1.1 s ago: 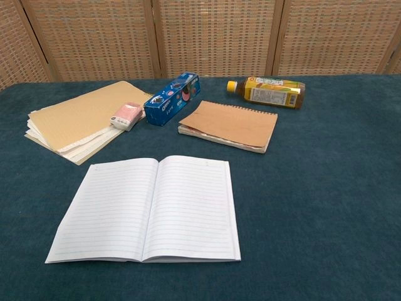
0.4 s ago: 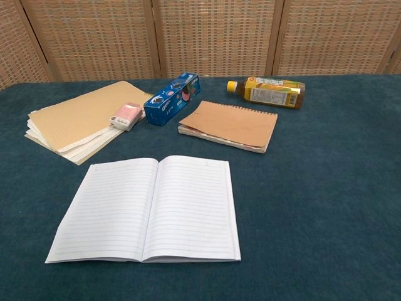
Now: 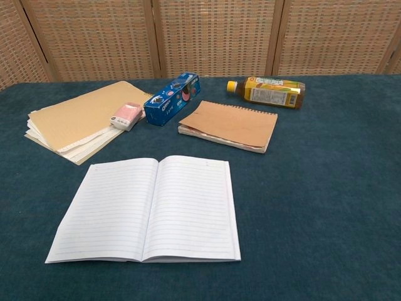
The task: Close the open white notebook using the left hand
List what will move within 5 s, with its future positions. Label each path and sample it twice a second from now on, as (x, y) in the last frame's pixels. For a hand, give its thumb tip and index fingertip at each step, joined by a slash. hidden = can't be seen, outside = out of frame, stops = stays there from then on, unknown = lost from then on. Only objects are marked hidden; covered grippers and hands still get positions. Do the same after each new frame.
white lined notebook: (150, 210) (150, 210) (150, 210) (150, 210) (150, 210) (150, 209) (151, 208) (154, 204) (161, 193) (169, 187) (182, 188)
left robot hand: outside outside (56, 253)/(98, 176) (71, 254)/(114, 180) (76, 260)/(121, 187) (83, 264)/(127, 193) (85, 261)/(128, 191) (88, 249)/(130, 186) (97, 218)/(138, 166) (114, 194)/(159, 137) (135, 187)/(183, 125)

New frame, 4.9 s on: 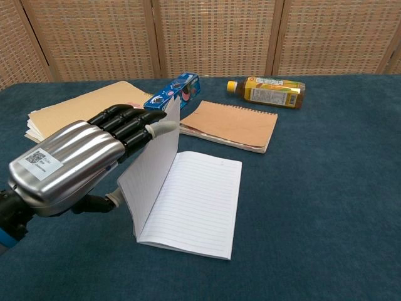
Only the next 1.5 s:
white lined notebook: (179, 187) (193, 198) (195, 204) (195, 204)
left robot hand: (127, 187)/(178, 125) (155, 194)/(196, 123) (89, 204)/(131, 114) (5, 199)/(44, 105)

